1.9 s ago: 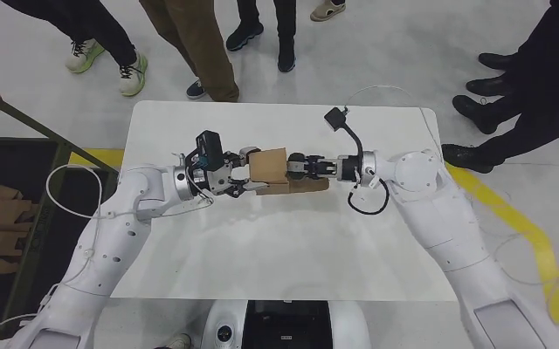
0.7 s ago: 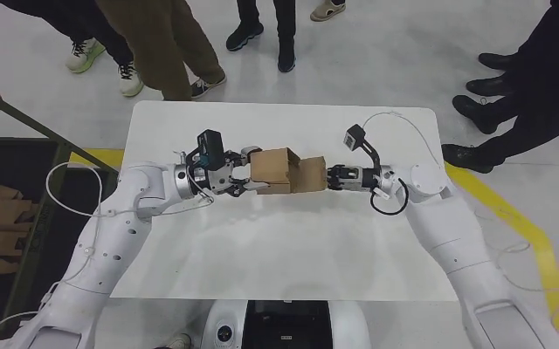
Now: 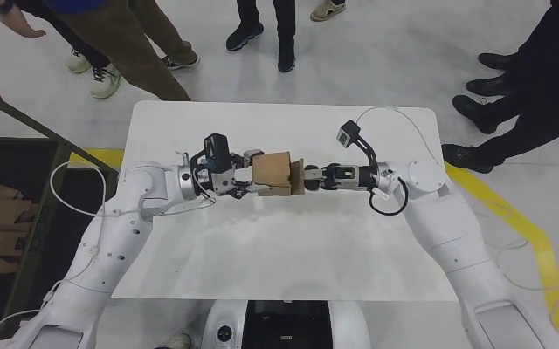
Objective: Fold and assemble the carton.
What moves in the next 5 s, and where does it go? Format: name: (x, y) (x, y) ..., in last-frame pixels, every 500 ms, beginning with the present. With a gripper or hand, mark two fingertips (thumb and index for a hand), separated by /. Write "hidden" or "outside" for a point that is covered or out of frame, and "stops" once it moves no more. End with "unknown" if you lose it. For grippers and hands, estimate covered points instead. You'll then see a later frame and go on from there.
human hand: (45, 32)/(31, 37) (64, 17)/(56, 19) outside outside outside outside outside outside outside outside outside
robot's left gripper: (264, 155)/(271, 187) (264, 156)/(271, 188) (266, 158)/(273, 191) (267, 160)/(274, 193) (267, 160)/(274, 192) (261, 153)/(269, 185) (262, 153)/(270, 185) (261, 154)/(270, 185) (263, 162)/(271, 189) (264, 159)/(273, 189) (247, 136)/(261, 184)
robot's right gripper: (301, 175)/(301, 177) (300, 176)/(300, 179) (296, 174)/(296, 176) (296, 171)/(296, 171) (290, 172)/(290, 172) (297, 177)/(297, 178) (290, 180)/(290, 180) (296, 172)/(296, 172) (303, 171)/(303, 170) (309, 172)/(309, 172) (312, 161)/(312, 161)

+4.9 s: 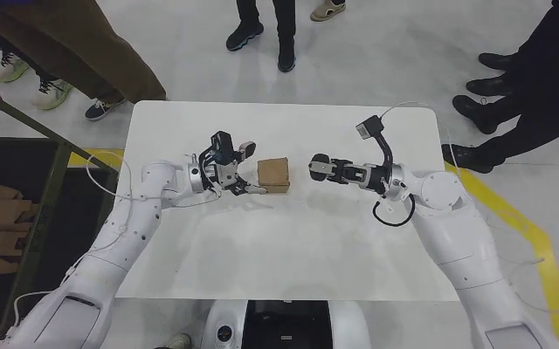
robot's left gripper: (255, 145)/(267, 193) (226, 127)/(249, 167) (208, 129)/(234, 161) (201, 128)/(230, 159) (201, 132)/(231, 161) (213, 147)/(241, 181) (229, 144)/(255, 178) (238, 144)/(262, 178) (232, 142)/(257, 176) (206, 122)/(238, 154) (183, 116)/(221, 144)
robot's right gripper: (310, 166)/(309, 166) (331, 144)/(334, 142) (349, 140)/(371, 127) (347, 140)/(380, 123) (341, 146)/(370, 129) (301, 169)/(318, 155) (276, 176)/(292, 168) (269, 176)/(284, 168) (271, 172)/(287, 164) (293, 157)/(312, 139) (332, 140)/(373, 116)

